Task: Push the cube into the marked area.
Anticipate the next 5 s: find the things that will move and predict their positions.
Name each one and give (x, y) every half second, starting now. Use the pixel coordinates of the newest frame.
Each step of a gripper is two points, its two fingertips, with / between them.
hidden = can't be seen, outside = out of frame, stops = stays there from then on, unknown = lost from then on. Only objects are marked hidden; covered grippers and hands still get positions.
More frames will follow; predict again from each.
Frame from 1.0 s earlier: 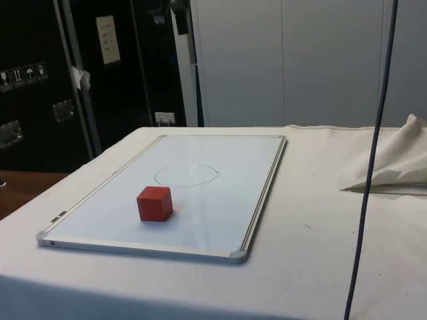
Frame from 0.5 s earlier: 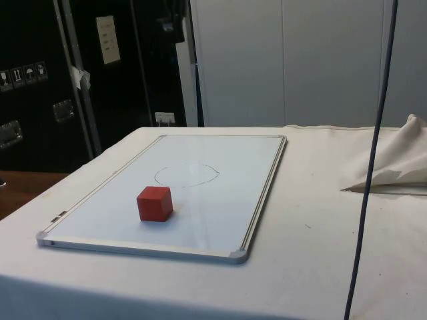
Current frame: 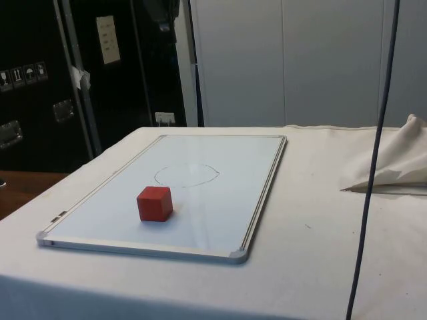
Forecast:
red cube: (155, 203) (155, 203) (155, 203) (155, 203) (155, 203) (155, 203) (155, 203) (156, 202) (159, 197) (163, 192) (169, 185)
black gripper: (167, 45)/(169, 44) (153, 53)/(155, 52) (141, 81)/(143, 79) (130, 115)/(132, 113) (123, 147)/(125, 145) (120, 188)/(123, 186) (125, 216)/(127, 214) (138, 224)/(140, 222) (149, 216)/(151, 214) (160, 208)/(162, 206) (168, 199)/(169, 197)

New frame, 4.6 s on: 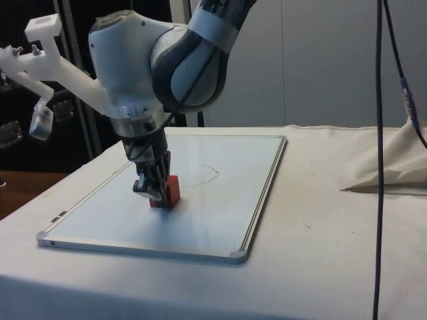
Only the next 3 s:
red cube: (164, 191) (171, 184) (177, 176) (183, 170) stops
black gripper: (163, 207)/(164, 204) (169, 198)/(171, 195) (176, 189)/(177, 186) (180, 181)/(182, 179) (177, 177)/(179, 175) (171, 171)/(173, 169) (165, 167)/(167, 165)

